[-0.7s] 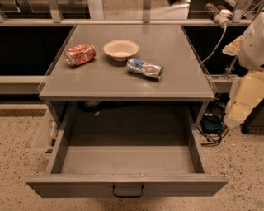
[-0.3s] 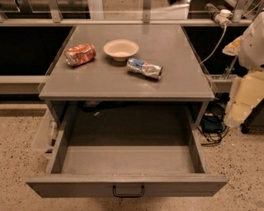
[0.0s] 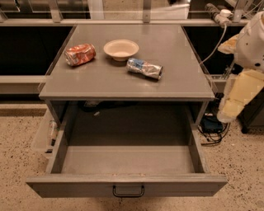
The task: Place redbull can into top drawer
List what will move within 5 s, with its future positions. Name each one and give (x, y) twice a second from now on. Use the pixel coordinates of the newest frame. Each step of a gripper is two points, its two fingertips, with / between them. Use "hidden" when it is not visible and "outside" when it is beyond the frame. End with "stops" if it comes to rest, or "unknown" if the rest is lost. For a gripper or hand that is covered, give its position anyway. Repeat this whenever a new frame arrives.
robot gripper: (224, 119)/(220, 49) (192, 109)/(192, 49) (178, 103)/(182, 49) (173, 99)/(181, 47) (167, 94)/(179, 46) (165, 86)/(180, 44) (160, 83)/(176, 46) (154, 81)/(169, 47) (148, 81)/(163, 52) (145, 80)/(158, 56) (145, 76)/(156, 59)

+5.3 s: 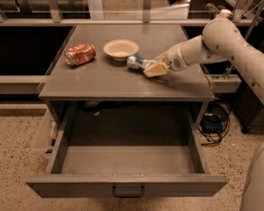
silver and blue Red Bull can: (145, 66) (149, 68) (161, 73) (176, 84) (179, 101) (177, 114) (172, 119) (150, 132) (137, 138) (134, 139) (134, 139)
robot gripper: (146, 73)/(154, 60) (149, 76)/(158, 62) (162, 81)/(170, 67) (176, 94)/(184, 80) (178, 111)/(186, 97) (177, 125)/(185, 111) (172, 129)/(180, 117) (150, 141)/(157, 131) (136, 147)/(144, 138) (133, 148)/(141, 139) (133, 147)/(141, 138)

